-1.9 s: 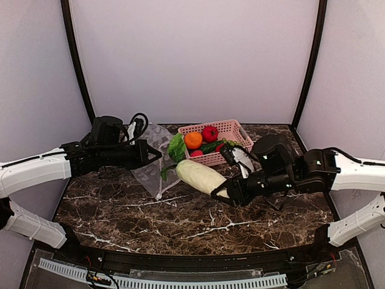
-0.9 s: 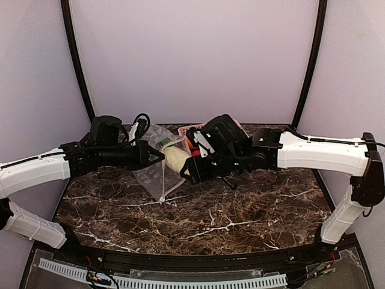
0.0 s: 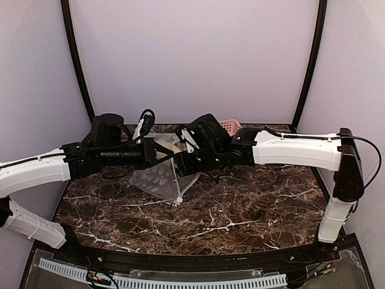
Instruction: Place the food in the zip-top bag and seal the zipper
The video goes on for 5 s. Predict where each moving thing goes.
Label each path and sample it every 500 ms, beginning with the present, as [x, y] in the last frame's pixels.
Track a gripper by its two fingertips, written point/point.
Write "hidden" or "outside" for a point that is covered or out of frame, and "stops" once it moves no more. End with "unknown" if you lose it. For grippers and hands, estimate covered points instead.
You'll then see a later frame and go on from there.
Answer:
white radish with green leaves: [166, 150] [161, 177] [160, 181] [154, 179] [147, 178] [145, 178] [143, 178] stops
clear zip-top bag: [165, 169] [166, 172] [165, 173] [160, 171] [152, 170] [150, 170] [147, 170] stops
orange: hidden hidden [193, 140] [193, 140] [193, 140] [193, 140] [193, 140] [200, 147] [205, 152] stops
red tomato: hidden hidden hidden [210, 134] [210, 134] hidden hidden hidden hidden hidden [221, 144]
red pomegranate: hidden hidden hidden hidden hidden [224, 150] [224, 150] [233, 156] [237, 160] stops
pink plastic basket: [215, 144] [215, 144] [215, 144] [215, 144] [215, 144] [215, 144] [216, 145] [222, 151] [227, 155] stops
green cucumber: hidden hidden hidden hidden [210, 147] [210, 147] hidden hidden hidden hidden [221, 158]
small pinkish-red fruit: hidden hidden hidden [196, 155] [196, 155] [196, 155] [196, 156] [204, 164] [210, 168] stops
left gripper: [174, 153]/[174, 155] [173, 152]/[173, 154] [172, 153]/[172, 155] [163, 155]/[163, 157] [154, 157]/[154, 158] [151, 157]/[151, 158] [149, 159]/[149, 161] [147, 161]/[147, 163] stops
right gripper: [174, 166]/[178, 154] [175, 171]/[175, 152] [175, 167]/[180, 153] [200, 154]/[205, 145] [203, 150]/[206, 137] [198, 147]/[200, 134] [193, 151]/[196, 140] [201, 160]/[203, 148] [206, 167]/[209, 154] [205, 166]/[208, 154] [208, 159]/[211, 146]

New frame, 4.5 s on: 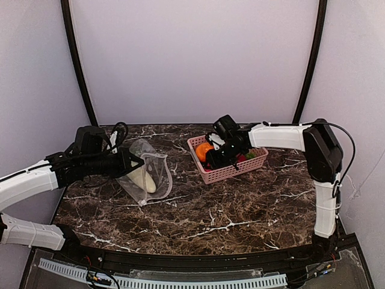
white radish with green leaves: [140, 177] [140, 177] [140, 177] [141, 178] [141, 179] [141, 179] [141, 179] [144, 181] [149, 184] [153, 186] [153, 183]
clear zip-top bag: [145, 172] [145, 172] [145, 172] [145, 172] [145, 173] [145, 173] [145, 173] [148, 175] [152, 177] [156, 179] [155, 178]
orange: [205, 152] [205, 152] [205, 152] [206, 152] [207, 150] [210, 144] [214, 139] [208, 147] [195, 167] [182, 183] [173, 173]
left gripper: [144, 161]/[144, 163] [144, 161]/[144, 163] [144, 162]/[144, 163] [145, 162]/[145, 164] [145, 163]/[145, 165] [145, 163]/[145, 165] [145, 164]/[145, 166] [149, 165]/[149, 166] [157, 165]/[157, 167] [164, 166]/[164, 167] [164, 165]/[164, 167]
right gripper: [205, 166]/[208, 154] [209, 158]/[212, 145] [208, 151]/[212, 138] [202, 153]/[207, 141] [200, 152]/[206, 141] [203, 146]/[210, 135] [207, 139]/[214, 130] [201, 149]/[209, 138] [189, 171]/[196, 158] [177, 189]/[183, 175] [167, 183]/[172, 168]

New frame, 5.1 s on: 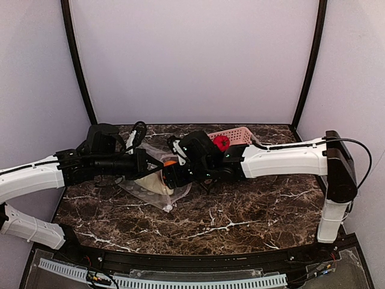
orange: [171, 171] [161, 190] [149, 189] [143, 189] stops
red tomato: [221, 144] [221, 144] [221, 144] [221, 144] [221, 144] [221, 144] [221, 144] [221, 144] [222, 143] [224, 140] [227, 139]
left gripper: [164, 165]/[164, 167] [162, 164]/[162, 166] [159, 163]/[159, 165] [157, 164]/[157, 166] [155, 163]/[155, 164] [153, 163]/[153, 165] [154, 164]/[154, 166] stops
right gripper: [165, 182]/[170, 166] [165, 188]/[165, 169] [175, 180]/[177, 164] [195, 168]/[199, 155] [212, 158]/[214, 143] [215, 143]/[219, 131] [213, 143]/[219, 132] [213, 145]/[221, 135] [214, 144]/[223, 135] [217, 140]/[226, 131] [219, 140]/[228, 131]

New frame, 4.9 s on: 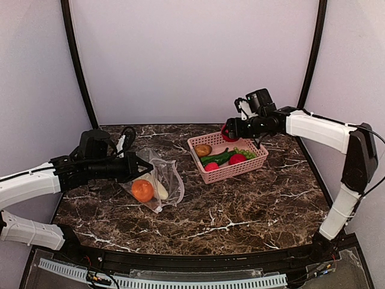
white radish with green leaves: [152, 185] [151, 186] [152, 188] [152, 188] [151, 187] [150, 185] [149, 184] [149, 183] [147, 182] [147, 180] [162, 171]
clear zip-top bag: [153, 180] [153, 181] [153, 183] [153, 184] [154, 184] [155, 185] [154, 184] [153, 184] [153, 184] [152, 180] [156, 166]
orange: [143, 191] [140, 191] [140, 193] [141, 195] [143, 196] [144, 197] [142, 196] [140, 194] [138, 194] [138, 191] [152, 186]
red tomato: [231, 132] [210, 167] [182, 183] [170, 192] [170, 196] [168, 199] [162, 199] [158, 199] [156, 199] [155, 196] [160, 184]
left gripper: [153, 167]/[153, 169] [152, 168]/[152, 170] [155, 173]/[155, 174] [157, 176]/[157, 177] [159, 177]/[159, 179] [160, 178]/[160, 180] [158, 175]/[158, 177] [156, 172]/[156, 174] [153, 172]/[153, 174] [151, 166]/[151, 168] [145, 145]/[145, 147]
right gripper: [223, 132]/[232, 124] [204, 171]/[212, 158] [176, 189]/[184, 176] [163, 198]/[170, 184] [162, 199]/[166, 184] [161, 199]/[163, 183] [170, 193]/[173, 181] [176, 192]/[180, 183] [178, 195]/[180, 191] [176, 193]/[177, 190] [175, 164]/[175, 162]

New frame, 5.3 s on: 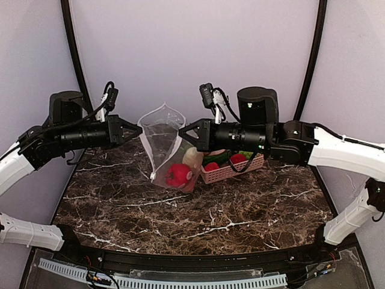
white radish with green leaves: [191, 163] [193, 170] [193, 173] [192, 173] [178, 176] [160, 180] [154, 181] stops
clear zip-top bag: [171, 151] [171, 159] [171, 162] [171, 162] [166, 166] [159, 172] [156, 174] stops
orange: [186, 184] [188, 191] [187, 192] [187, 192] [168, 195] [144, 198] [137, 199] stops
red tomato: [179, 176] [179, 185] [178, 188] [178, 188] [169, 191] [158, 196] [155, 198] stops
left gripper: [143, 129]/[143, 131] [150, 146]/[150, 148] [149, 155]/[149, 157] [150, 154]/[150, 157] [150, 155]/[150, 157] [149, 157]/[149, 159] [148, 158]/[148, 160] [148, 160]/[148, 161] stops
right gripper: [179, 133]/[179, 131] [178, 145]/[178, 143] [177, 149]/[177, 147] [177, 149]/[177, 148] [179, 156]/[181, 151] [182, 164]/[185, 156] [199, 160]/[203, 149] [218, 155]/[221, 143] [230, 153]/[234, 142] [229, 160]/[235, 149] [229, 162]/[236, 152]

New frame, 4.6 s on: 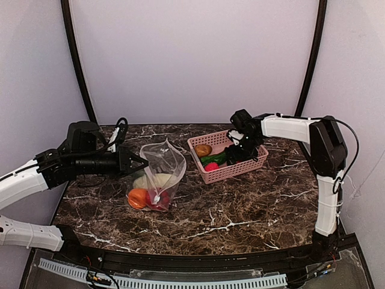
clear zip-top bag: [156, 176] [156, 176] [156, 176] [161, 180] stops
red pomegranate: [238, 160] [238, 160] [241, 139] [215, 143] [192, 164] [178, 173] [169, 174] [169, 192] [170, 193] stops
left gripper: [149, 163]/[149, 164] [149, 163]/[149, 164] [147, 163]/[147, 165] [160, 167]/[160, 169] [163, 166]/[163, 168] [164, 164]/[164, 166] [160, 163]/[160, 164] [159, 163]/[159, 164] [159, 163]/[159, 164] [159, 163]/[159, 165] [158, 166]/[158, 167]
right gripper: [229, 162]/[235, 151] [229, 162]/[236, 153] [234, 138]/[242, 130] [210, 145]/[218, 134] [187, 167]/[196, 154] [171, 177]/[179, 164] [163, 176]/[169, 162] [164, 180]/[165, 163] [168, 165]/[173, 152] [196, 155]/[200, 143] [211, 156]/[214, 142]

